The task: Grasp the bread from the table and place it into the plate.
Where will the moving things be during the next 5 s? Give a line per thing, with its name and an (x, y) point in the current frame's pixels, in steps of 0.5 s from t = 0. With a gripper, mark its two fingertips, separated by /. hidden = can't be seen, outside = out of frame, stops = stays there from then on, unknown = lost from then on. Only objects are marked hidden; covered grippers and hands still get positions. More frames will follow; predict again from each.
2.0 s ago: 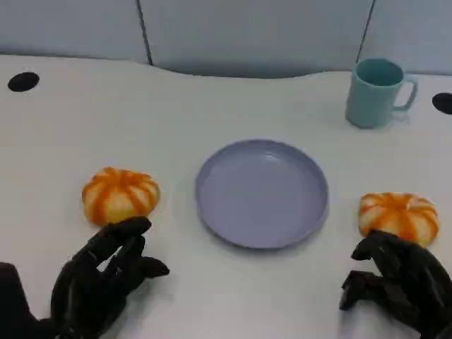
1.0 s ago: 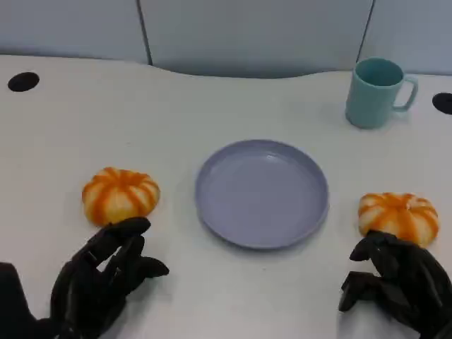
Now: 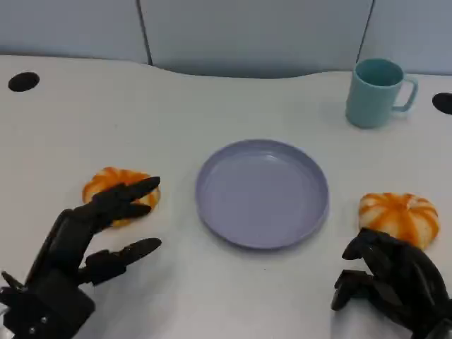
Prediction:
orange striped bread roll: (121, 197) (121, 197) (121, 197) (121, 197) (121, 197) (121, 197) (121, 197) (121, 200) (121, 203) (122, 201) (131, 178)
left gripper: (160, 242)/(160, 179) (139, 224)/(151, 149) (124, 213)/(139, 141) (119, 213)/(136, 158) (123, 216)/(139, 171) (125, 219)/(137, 175) (125, 219)/(138, 176) (125, 221)/(137, 182) (124, 222)/(137, 187) (126, 219)/(137, 186) (136, 199)/(143, 169)
right gripper: (334, 309)/(344, 258) (333, 309)/(342, 258) (332, 309)/(341, 258) (332, 310)/(342, 258) (333, 314)/(343, 263) (334, 317)/(345, 266) (338, 328)/(349, 275) (344, 333)/(353, 278) (345, 334)/(354, 279) (345, 332)/(353, 277) (341, 328)/(350, 274)

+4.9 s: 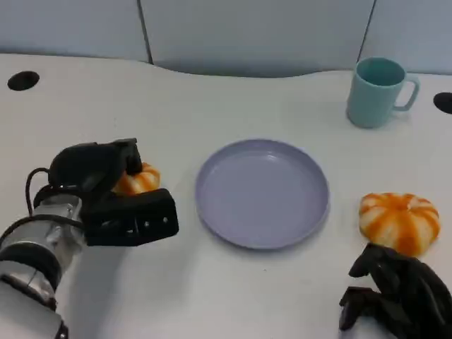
orange striped bread roll: (124, 182) (161, 161) (198, 140) (254, 162) (268, 179) (263, 187) (259, 194) stops
left gripper: (129, 202)/(136, 173) (166, 185)/(174, 153) (204, 168)/(212, 132) (256, 189)/(268, 154) (268, 206)/(284, 171) (259, 212)/(287, 176) (246, 207)/(285, 167) (249, 184)/(274, 130) (244, 175)/(246, 114) (209, 191)/(195, 140) (160, 214)/(163, 182)
right gripper: (342, 328)/(350, 274) (339, 326)/(349, 272) (337, 323)/(347, 270) (329, 324)/(339, 271) (323, 326)/(333, 273) (322, 325)/(332, 272) (322, 325)/(332, 272) (323, 324)/(333, 271) (324, 322)/(334, 269) (325, 318)/(334, 266) (325, 315)/(336, 264)

